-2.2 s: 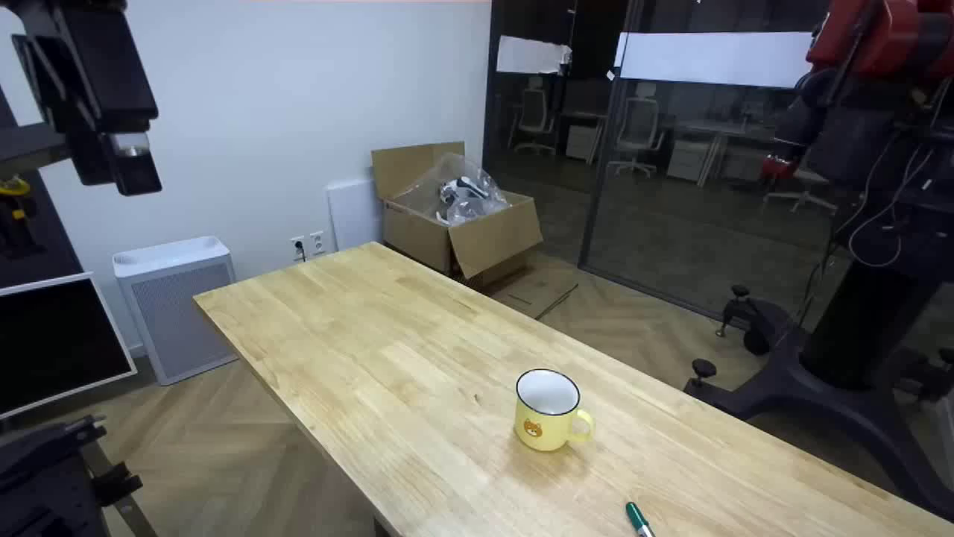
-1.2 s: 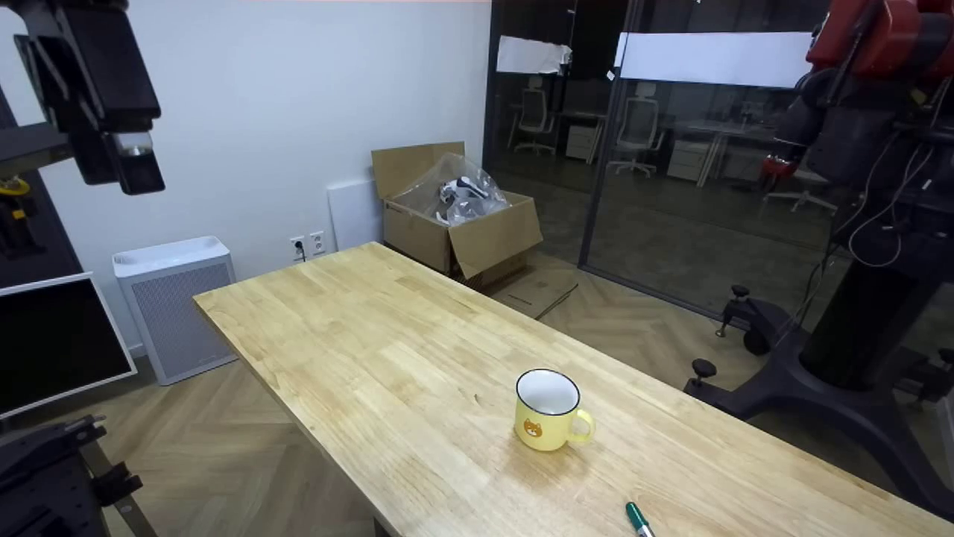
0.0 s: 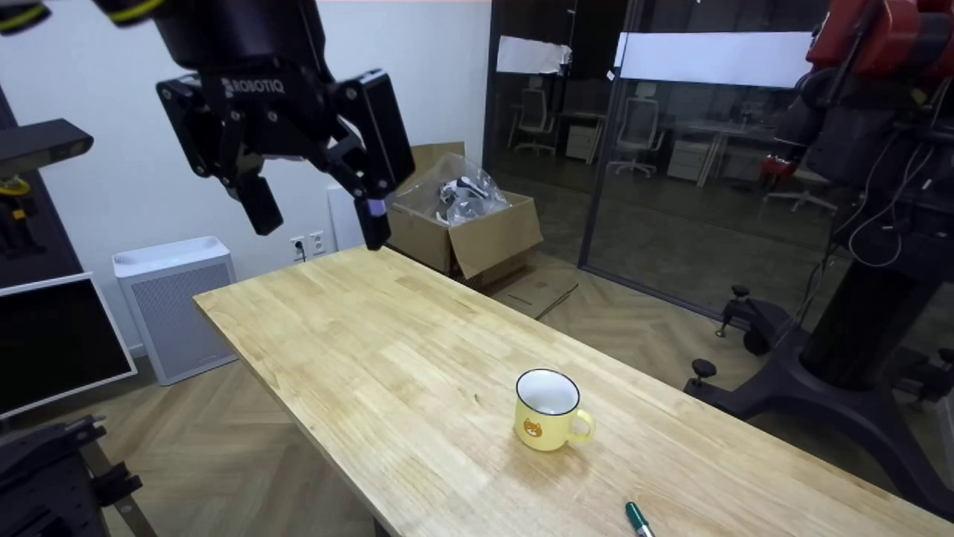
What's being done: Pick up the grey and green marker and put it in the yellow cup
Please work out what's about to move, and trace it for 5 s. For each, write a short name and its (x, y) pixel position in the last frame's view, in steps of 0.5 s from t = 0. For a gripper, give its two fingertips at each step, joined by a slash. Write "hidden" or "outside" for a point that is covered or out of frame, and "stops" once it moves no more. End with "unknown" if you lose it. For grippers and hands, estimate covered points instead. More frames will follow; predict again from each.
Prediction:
gripper: (379, 238)/(279, 227) (541, 300)/(428, 276) (648, 433)/(516, 375) (690, 444)/(556, 388) (725, 416)/(604, 388) (694, 439)/(604, 414) (702, 447)/(609, 429) (722, 486)/(630, 490) (715, 483)/(627, 489) (686, 493)/(606, 494) outside

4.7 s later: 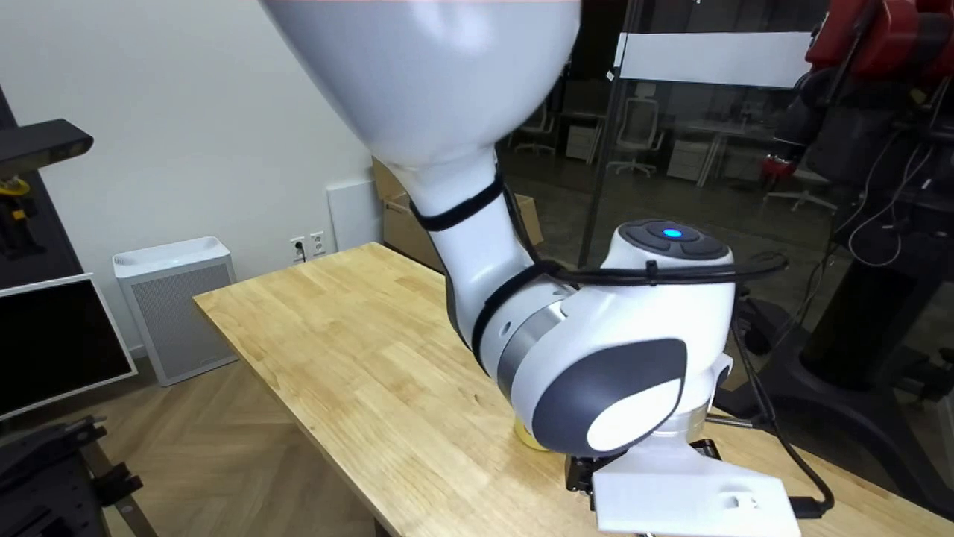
grey and green marker: (650, 535) hidden hidden hidden (650, 535) (650, 535) (650, 535) (654, 485) (659, 426) (617, 356) (603, 344)
gripper: (677, 506)/(598, 503) outside outside outside outside outside outside outside (678, 445)/(662, 447) (623, 351)/(607, 353) (608, 347)/(593, 348)

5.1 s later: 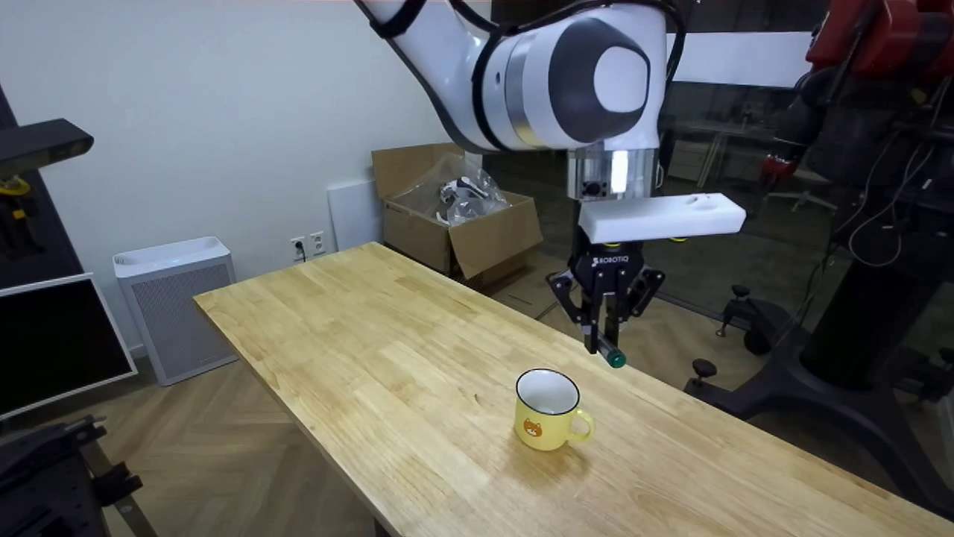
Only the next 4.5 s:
grey and green marker: (602, 345) (570, 349) (551, 351) (542, 358) (539, 368) (538, 376) (541, 379) (545, 380) (548, 384) (548, 394)
gripper: (610, 348)/(594, 350) (581, 350)/(567, 352) (545, 351)/(533, 352) (551, 352)/(538, 354) (548, 361)/(535, 363) (544, 373)/(531, 375) (548, 374)/(535, 376) (551, 374)/(538, 376) (556, 378)/(542, 380) (570, 372)/(529, 380)

